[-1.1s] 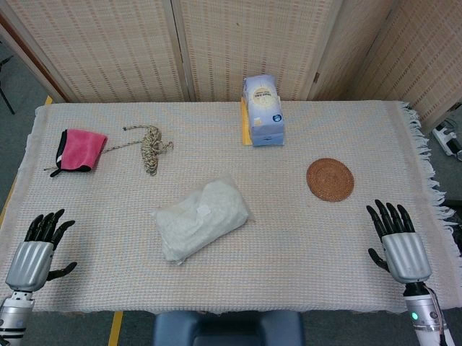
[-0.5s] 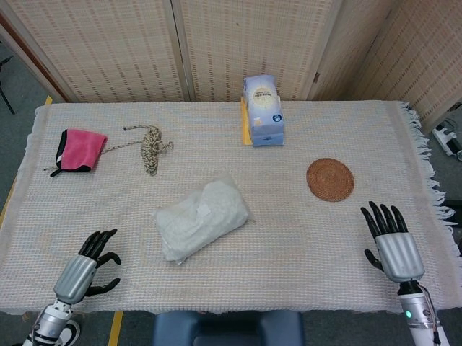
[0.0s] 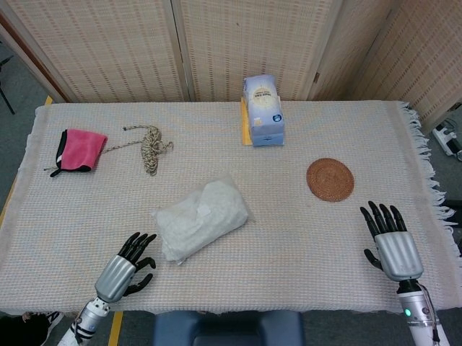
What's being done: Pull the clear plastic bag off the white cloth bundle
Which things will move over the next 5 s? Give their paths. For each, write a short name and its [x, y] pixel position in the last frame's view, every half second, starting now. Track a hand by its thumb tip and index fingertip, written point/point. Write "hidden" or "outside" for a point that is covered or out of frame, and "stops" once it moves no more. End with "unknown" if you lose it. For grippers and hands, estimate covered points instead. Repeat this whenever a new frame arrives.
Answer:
left robot hand: [152, 275]/[154, 267] [164, 267]/[167, 259] [168, 265]/[170, 257] [173, 261]/[172, 256] [174, 260]/[173, 257] [176, 263]/[175, 260] [177, 261]/[176, 258] [175, 259]/[175, 257] [173, 257]/[173, 254] [172, 255]/[171, 252] [170, 253]/[169, 250]
right robot hand: [365, 249]/[361, 208] [365, 249]/[361, 207] [365, 250]/[360, 208] [365, 250]/[360, 208] [359, 250]/[353, 210] [325, 245]/[318, 215] [277, 225]/[277, 216] [260, 218]/[260, 208] [250, 216]/[250, 206] [248, 212]/[249, 207] [249, 209]/[252, 205]

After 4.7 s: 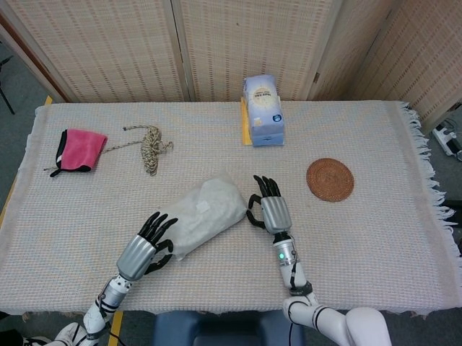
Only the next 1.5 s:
white cloth bundle: [200, 217] [201, 216] [196, 219] [166, 234]
clear plastic bag: [201, 215] [204, 213] [227, 200] [266, 191]
left robot hand: [171, 254]/[170, 252] [169, 252]/[167, 249] [144, 239]/[143, 236] [104, 225]/[103, 222]
right robot hand: [248, 211]/[250, 208] [250, 207]/[253, 204] [276, 192]/[279, 190] [313, 180]/[316, 177]

